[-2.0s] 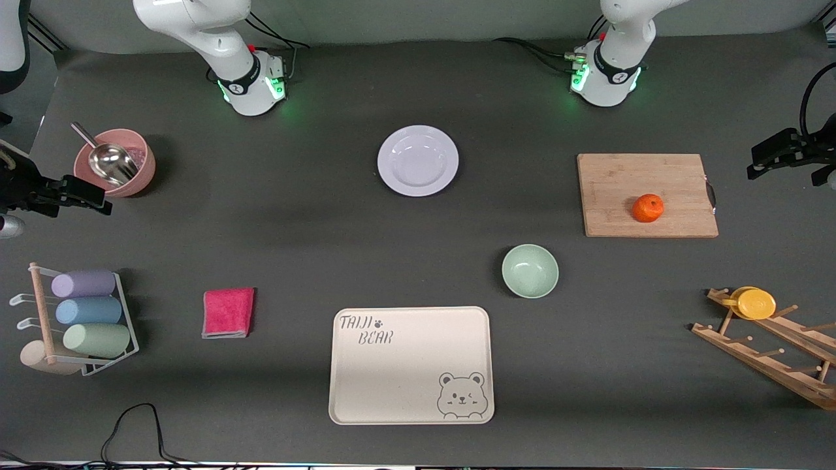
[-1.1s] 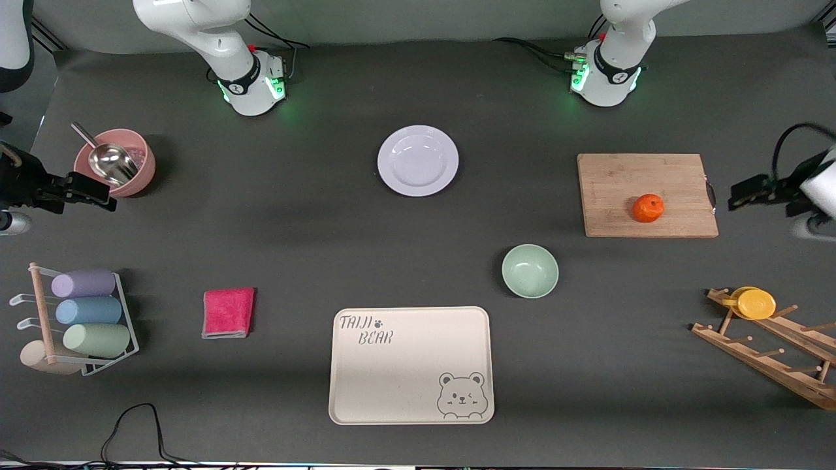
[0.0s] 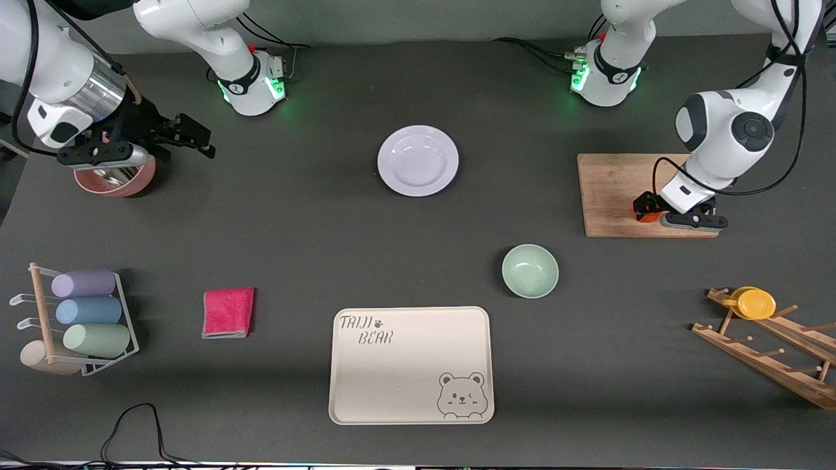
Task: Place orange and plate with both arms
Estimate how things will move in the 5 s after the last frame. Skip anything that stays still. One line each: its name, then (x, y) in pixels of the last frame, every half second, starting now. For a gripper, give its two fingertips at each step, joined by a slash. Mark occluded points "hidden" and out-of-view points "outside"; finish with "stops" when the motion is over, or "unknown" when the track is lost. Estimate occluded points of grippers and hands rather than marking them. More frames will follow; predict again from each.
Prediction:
orange: (648, 208) (648, 208) (650, 206) (644, 192) hidden hidden hidden (423, 145) (421, 151) (419, 157) (417, 163)
robot's left gripper: (639, 217)/(675, 220) (637, 213)/(672, 216) (640, 214)/(665, 216) (639, 208)/(665, 212) (601, 168)/(631, 175) (506, 146)/(536, 149) (444, 145)/(471, 143) (416, 153)/(439, 147) (405, 158)/(425, 151) (407, 166)/(427, 157) (406, 176)/(435, 165)
robot's right gripper: (172, 158)/(213, 155) (228, 152)/(257, 147) (282, 155)/(297, 144) (310, 167)/(316, 151) (322, 179)/(327, 163) (332, 181)/(338, 166) (342, 175)/(348, 161) (345, 173)/(351, 160) (351, 170)/(353, 165) stops

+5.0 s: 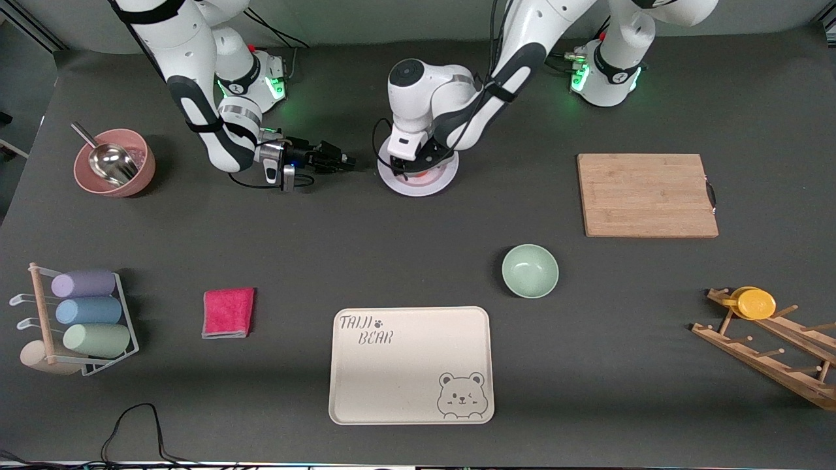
orange: (417, 163) (417, 163) (417, 163) (417, 163) (417, 163) (417, 163) (417, 163) (422, 163) (421, 170) (409, 156) (396, 166)
pale lavender plate: (418, 161) (418, 161) (418, 161) (418, 161) (418, 161) (418, 161) (418, 161) (423, 161) (422, 168) (411, 152) (396, 162)
robot's left gripper: (406, 176)/(435, 164) (443, 197)/(480, 191) (534, 210)/(582, 212) (659, 220)/(711, 227) (694, 184)/(750, 191) (711, 180)/(766, 187) (723, 168)/(780, 176) (725, 161)/(783, 168) (712, 162)/(771, 171) stops
robot's right gripper: (354, 167)/(356, 162) (360, 166)/(362, 162) (374, 159)/(376, 154) (373, 163)/(375, 158) (378, 164)/(380, 159) (381, 164)/(383, 159) (384, 163)/(386, 159) (391, 161)/(391, 161) (389, 171)/(389, 170) (375, 153)/(375, 152) (357, 160)/(357, 160)

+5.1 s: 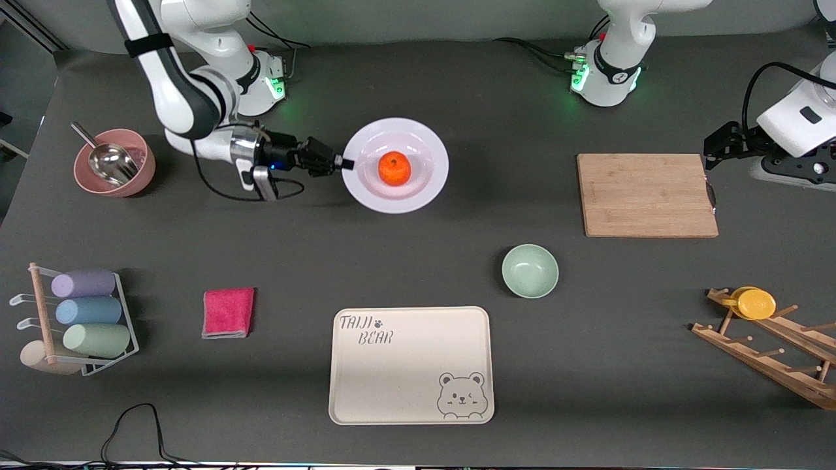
orange: (395, 168) (391, 263) (393, 339) (397, 367) (405, 359) stops
pale lavender plate: (395, 164) (392, 259) (394, 334) (399, 360) (407, 352) stops
robot's left gripper: (710, 165)/(769, 174) (710, 166)/(768, 175) (706, 166)/(764, 176) (705, 167)/(764, 177) (705, 168)/(764, 178) (705, 168)/(763, 179) (705, 168)/(763, 179) (705, 169)/(763, 179) (705, 169)/(763, 179) (714, 181)/(774, 191) (725, 180)/(785, 186)
robot's right gripper: (355, 168)/(355, 167) (349, 261)/(349, 260) (348, 337)/(348, 337) (357, 358)/(357, 358) (368, 350)/(368, 350) (373, 350)/(373, 350) (373, 351)/(373, 351) (367, 353)/(369, 354) (338, 358)/(341, 358) (281, 332)/(293, 329) (173, 278)/(210, 267)

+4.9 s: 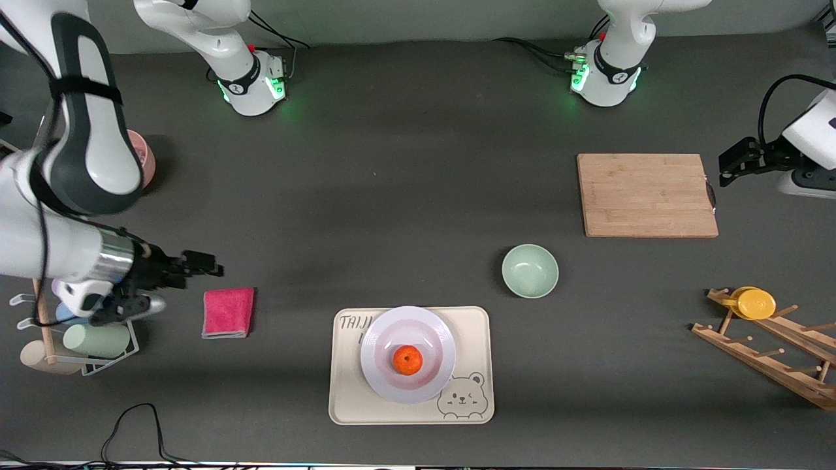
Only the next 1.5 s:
robot's left gripper: (724, 182)/(784, 189) (724, 160)/(783, 167) (719, 169)/(775, 175) (726, 177)/(782, 182)
robot's right gripper: (191, 285)/(224, 275) (109, 243)/(155, 239) (61, 228)/(109, 227) (61, 224)/(110, 224)

